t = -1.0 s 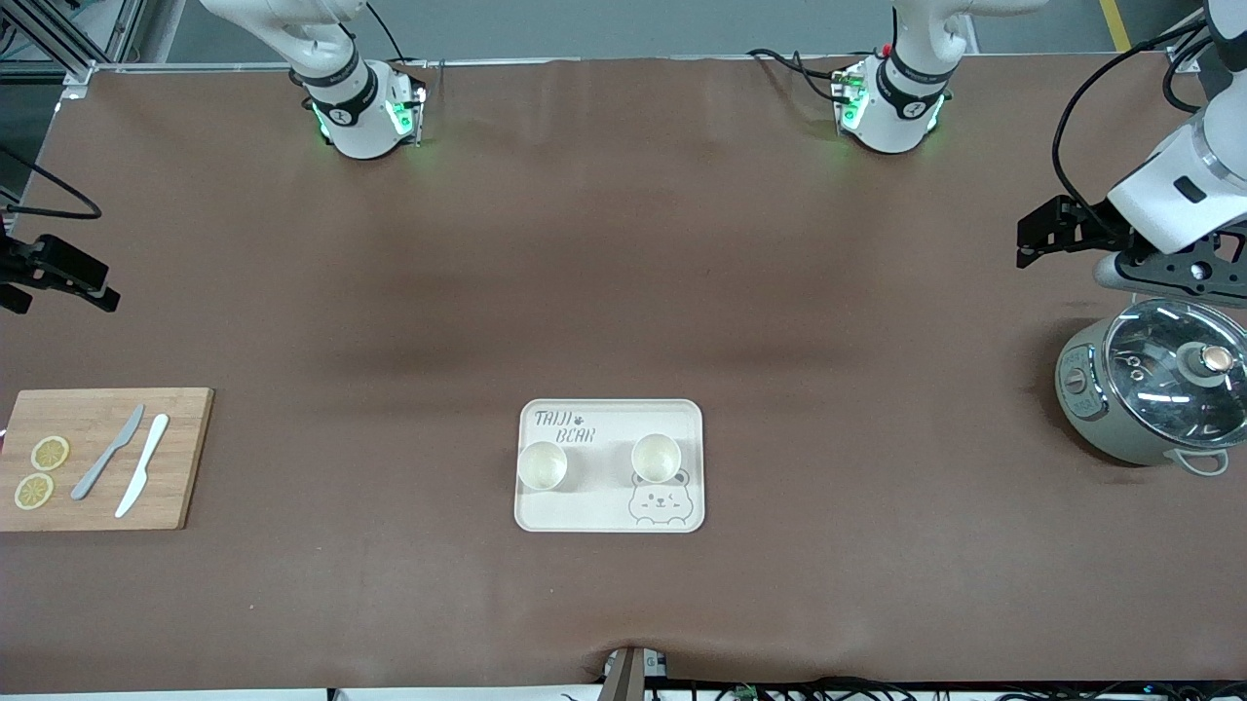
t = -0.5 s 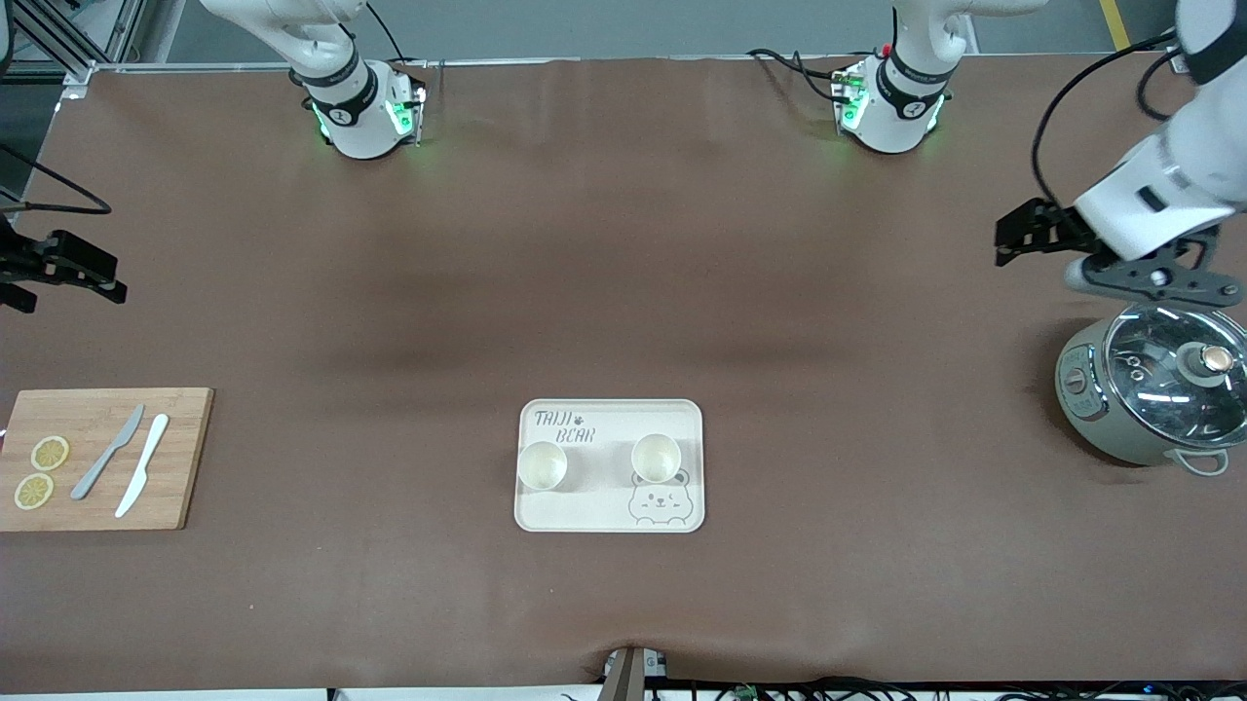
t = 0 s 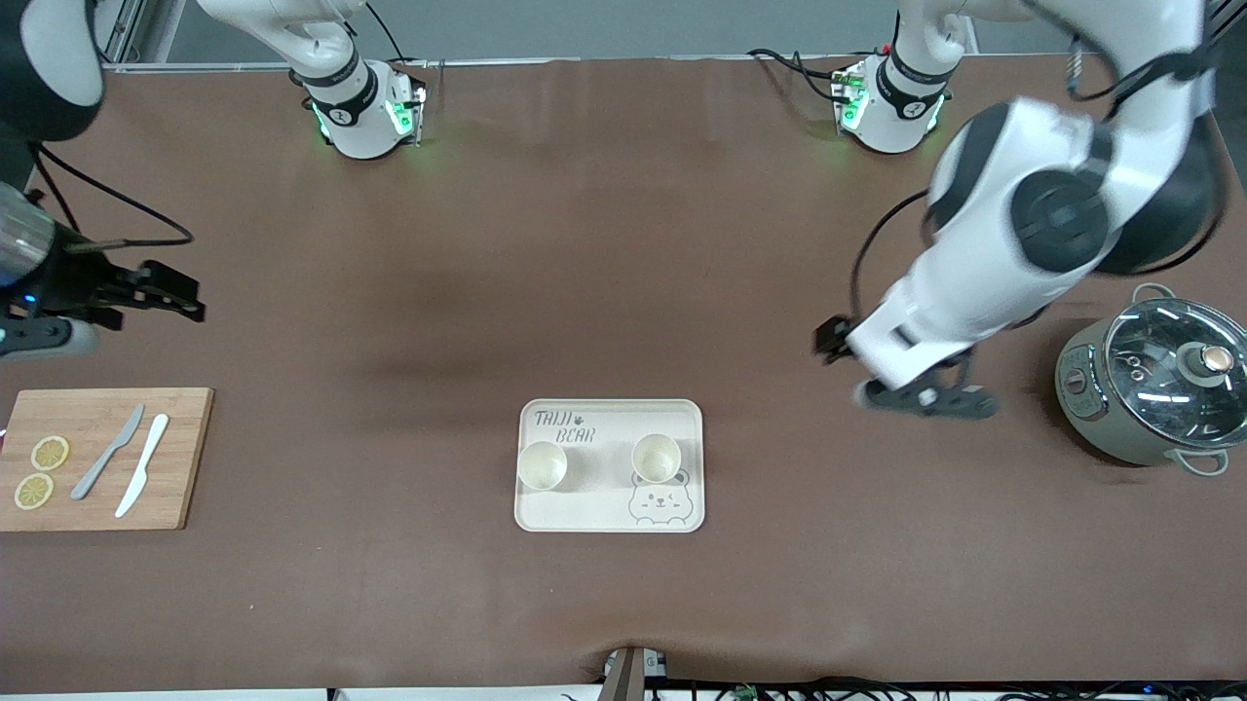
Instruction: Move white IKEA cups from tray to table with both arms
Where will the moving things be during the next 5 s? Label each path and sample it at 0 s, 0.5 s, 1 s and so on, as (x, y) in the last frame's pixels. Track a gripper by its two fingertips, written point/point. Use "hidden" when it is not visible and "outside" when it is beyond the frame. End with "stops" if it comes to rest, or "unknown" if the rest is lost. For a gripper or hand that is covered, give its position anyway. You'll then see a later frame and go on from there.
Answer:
white cup: (544, 465) (544, 465) (544, 465) (544, 465) (544, 465) (544, 465) (544, 465) (540, 467) (512, 477) (466, 493) (415, 500)
white cup: (657, 458) (657, 458) (657, 458) (657, 458) (657, 458) (660, 458) (672, 460) (768, 438) (834, 410) (879, 378) (898, 366)
robot's left gripper: (833, 355)/(905, 363) (713, 435)/(776, 444) (672, 463)/(732, 470) (655, 463)/(711, 469) (657, 461)/(709, 465) (673, 464)/(686, 464) (690, 464)/(692, 464) (788, 446)/(790, 446) (866, 401)/(869, 401) (908, 376)/(910, 376) (907, 376)/(909, 377)
robot's right gripper: (122, 322)/(198, 314) (220, 358)/(287, 357) (323, 398)/(384, 404) (419, 435)/(473, 443) (486, 435)/(538, 443) (484, 452)/(535, 461) (497, 461)/(547, 468) (513, 468)/(533, 471) (520, 471)/(522, 471) (466, 493)/(468, 494) (359, 516)/(361, 516)

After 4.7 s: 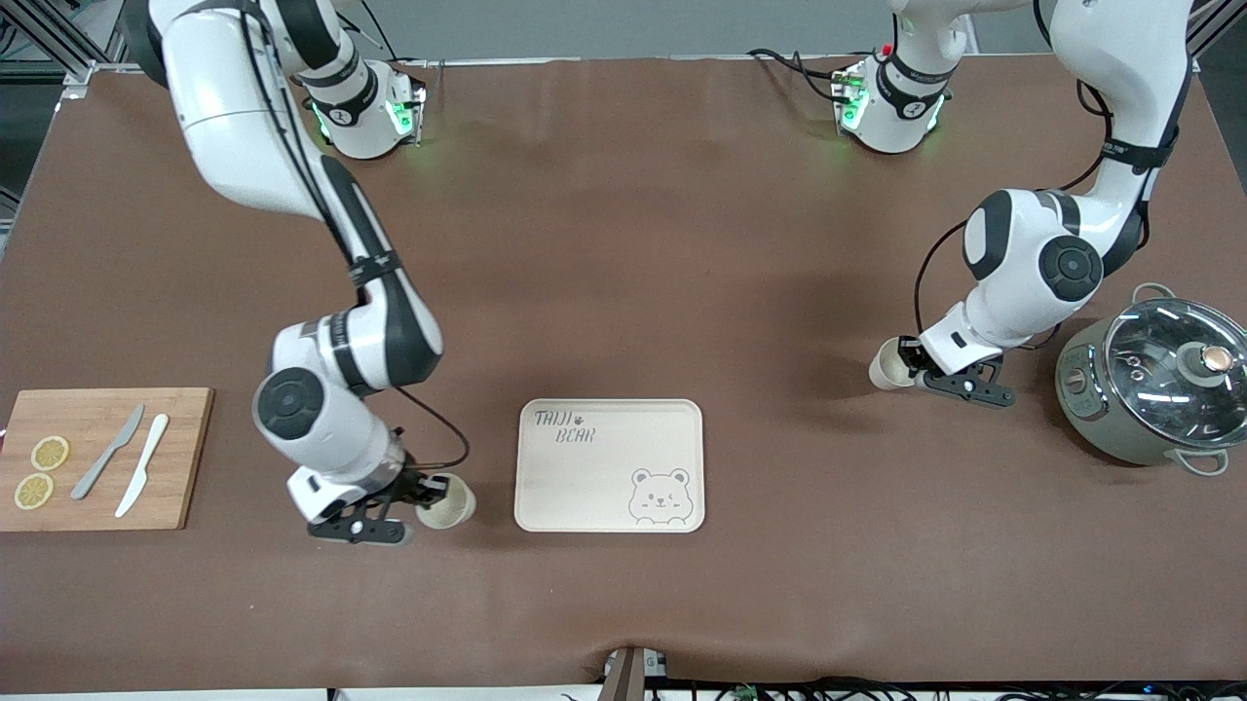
white cup: (446, 500) (392, 500) (337, 499) (291, 498) stops
robot's left gripper: (911, 374)/(913, 374) (911, 379)/(913, 379) (913, 383)/(915, 383) (905, 385)/(918, 388) (910, 358)/(961, 372) (949, 360)/(1012, 369) (869, 376)/(935, 378) (950, 329)/(1028, 334) (1026, 237)/(1112, 250) (1014, 234)/(1098, 247) (1018, 237)/(1101, 249)
robot's right gripper: (423, 503)/(425, 503) (311, 521)/(313, 520) (258, 516)/(260, 515) (272, 505)/(274, 505) (264, 506)/(291, 500) (231, 506)/(285, 496) (173, 470)/(233, 464) (106, 394)/(174, 388) (55, 322)/(132, 314) (76, 308)/(151, 308) (91, 311)/(165, 310)

